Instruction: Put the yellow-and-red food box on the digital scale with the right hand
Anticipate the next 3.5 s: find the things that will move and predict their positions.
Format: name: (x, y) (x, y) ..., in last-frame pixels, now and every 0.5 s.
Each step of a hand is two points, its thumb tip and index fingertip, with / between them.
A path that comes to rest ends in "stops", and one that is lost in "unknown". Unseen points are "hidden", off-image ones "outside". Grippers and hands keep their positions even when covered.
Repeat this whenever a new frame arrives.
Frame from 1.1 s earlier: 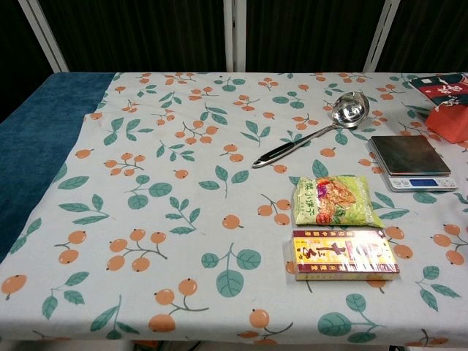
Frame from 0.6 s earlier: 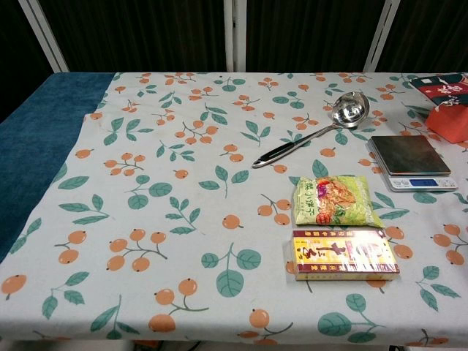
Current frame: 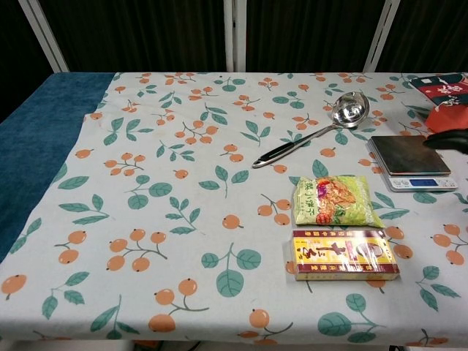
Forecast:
yellow-and-red food box: (344, 255) (344, 255) (345, 256) (348, 256) (374, 202) (405, 139) (403, 136) (408, 143)
five-fingered robot hand: (467, 208)/(424, 143) (397, 265)/(341, 187) (365, 283)/(308, 209) (359, 278)/(310, 221) (383, 224)/(344, 180) (412, 158)/(378, 119) (408, 151)/(381, 119) (412, 155)/(387, 125)

